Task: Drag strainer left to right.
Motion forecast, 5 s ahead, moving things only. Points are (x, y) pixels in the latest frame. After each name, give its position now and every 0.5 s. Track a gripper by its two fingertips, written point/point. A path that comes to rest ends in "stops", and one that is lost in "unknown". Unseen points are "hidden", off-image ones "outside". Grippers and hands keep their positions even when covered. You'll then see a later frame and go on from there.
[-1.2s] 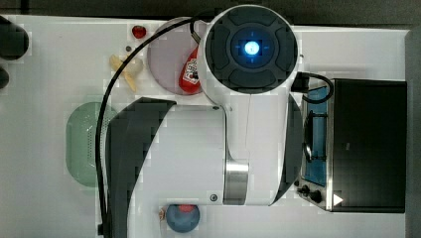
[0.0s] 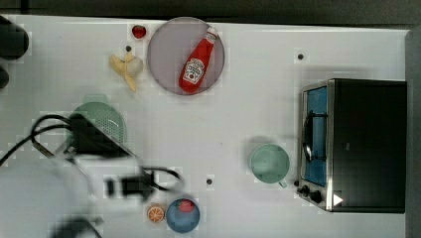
green oval strainer: (96, 144) (96, 144) (96, 144) (96, 144) (96, 144) (105, 144) (123, 143) (147, 143) (169, 142) (193, 144) (218, 144)
gripper: (143, 179)/(108, 150) (105, 179)/(85, 153) (103, 163)/(96, 134) (108, 164)/(106, 136) (118, 161)/(117, 134) (130, 159)/(129, 133) (145, 156)/(146, 129) (168, 154)/(170, 128) (189, 151)/(190, 124) (211, 155)/(211, 128) (234, 154)/(236, 128)

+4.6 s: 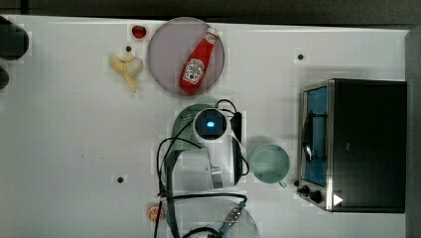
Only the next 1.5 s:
green oval strainer: (200, 145) (225, 144) (231, 144) (231, 143)
gripper: (217, 154)/(219, 128) (241, 153)/(243, 127) (247, 158)/(246, 132) (249, 150)/(244, 123)

